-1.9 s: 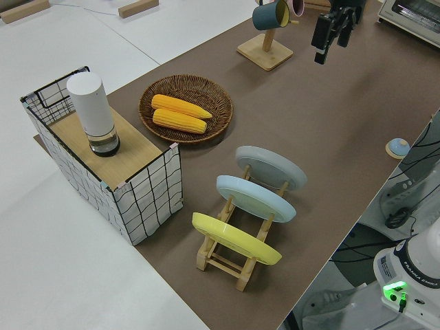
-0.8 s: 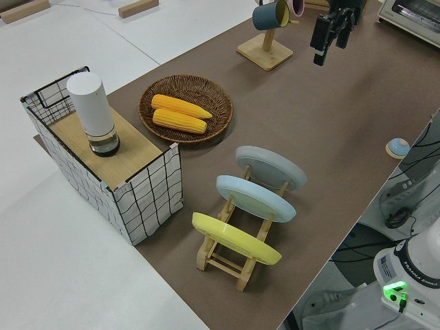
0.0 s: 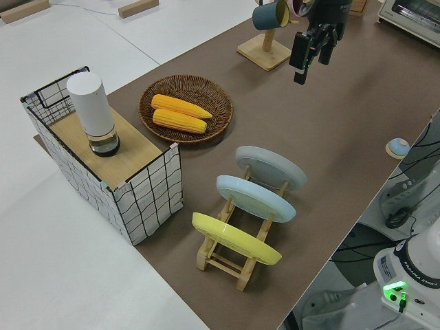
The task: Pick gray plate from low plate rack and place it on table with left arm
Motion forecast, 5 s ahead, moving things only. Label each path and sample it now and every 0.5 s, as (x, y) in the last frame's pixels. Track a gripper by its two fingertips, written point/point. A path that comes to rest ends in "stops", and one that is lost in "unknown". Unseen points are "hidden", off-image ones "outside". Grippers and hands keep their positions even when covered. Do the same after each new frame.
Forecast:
gray plate: (271, 168) (271, 168) (271, 168) (271, 168) (271, 168) (271, 166) (270, 162) (280, 149) (298, 131) (315, 116) (331, 103)
black robot gripper: (299, 83)/(323, 64) (270, 130)/(294, 109) (258, 151)/(283, 129) (256, 159)/(281, 138) (256, 165)/(275, 147) (257, 163)/(269, 150) (258, 157)/(265, 149) (269, 143)/(274, 137) (286, 124)/(291, 118) (301, 112)/(306, 107) (315, 105)/(320, 100)

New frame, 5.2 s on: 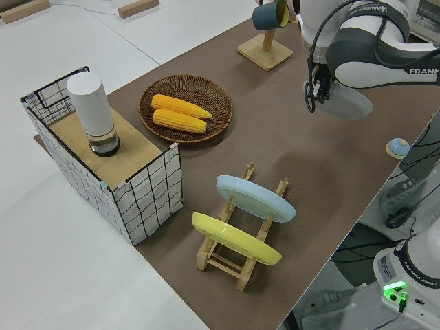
gray plate: (338, 98) (334, 110) (331, 122) (330, 124) (329, 122) (327, 125) (326, 128) stops
black robot gripper: (321, 102)/(326, 97) (318, 115)/(322, 109) (314, 127)/(319, 121) (313, 127)/(318, 121) (312, 123)/(319, 116) (308, 130)/(321, 118) (303, 137)/(324, 121) (303, 131)/(326, 113) (305, 112)/(329, 94) (308, 93)/(331, 75) (310, 85)/(333, 67)

